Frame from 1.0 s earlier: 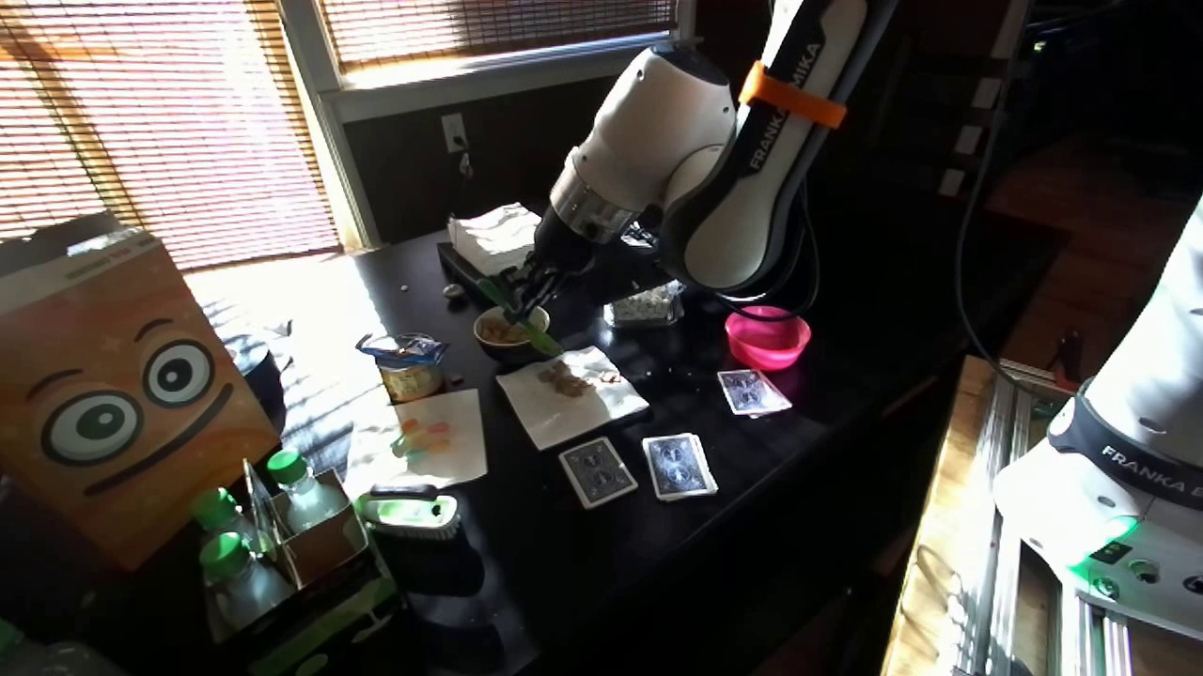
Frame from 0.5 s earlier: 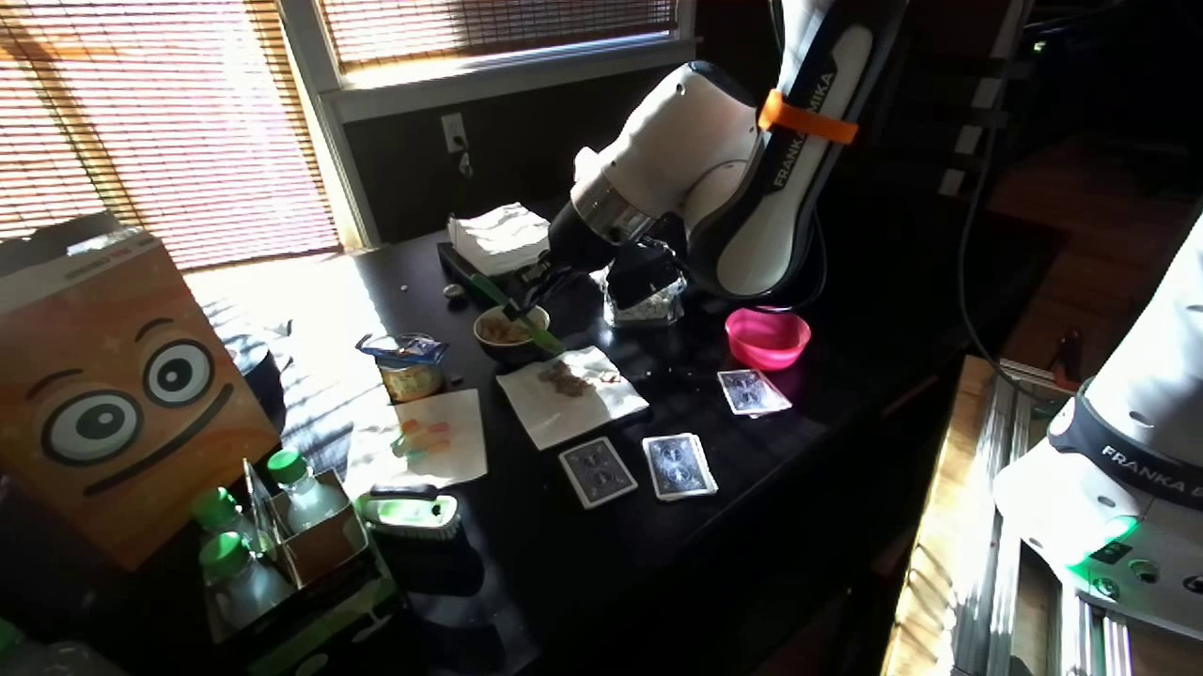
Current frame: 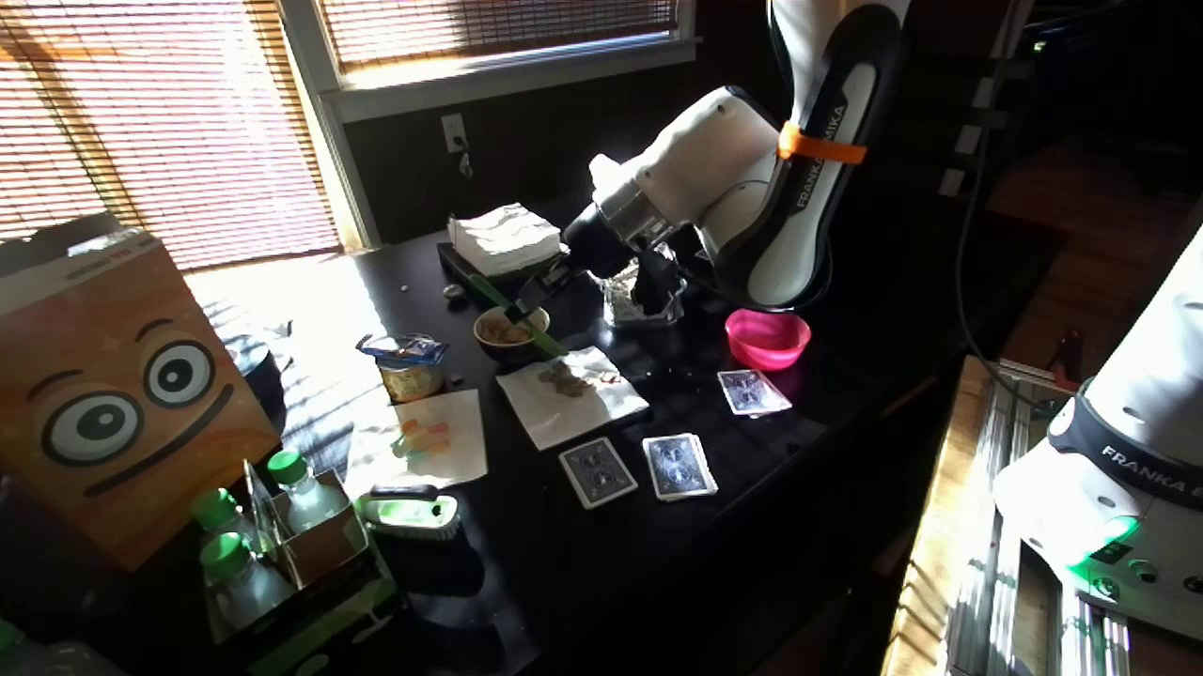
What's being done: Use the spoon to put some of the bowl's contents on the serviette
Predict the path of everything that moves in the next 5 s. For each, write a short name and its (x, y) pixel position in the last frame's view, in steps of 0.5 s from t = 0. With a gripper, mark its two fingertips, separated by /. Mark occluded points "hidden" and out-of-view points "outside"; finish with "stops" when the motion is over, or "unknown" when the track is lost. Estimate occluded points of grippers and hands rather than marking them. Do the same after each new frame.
green plastic spoon: (523, 321) (515, 316) (508, 311) (515, 308) (521, 304) (554, 307) (587, 310) (618, 314) (628, 326) (630, 341) (632, 359)
gripper: (514, 316)/(508, 319) (507, 311)/(503, 314) (495, 306)/(492, 308) (491, 306)/(488, 307) (499, 288)/(494, 291) (540, 324)/(533, 329) (575, 328)/(567, 333) (619, 303)/(610, 307) (627, 320)/(617, 323) (626, 333)/(618, 337) (627, 350)/(619, 354)

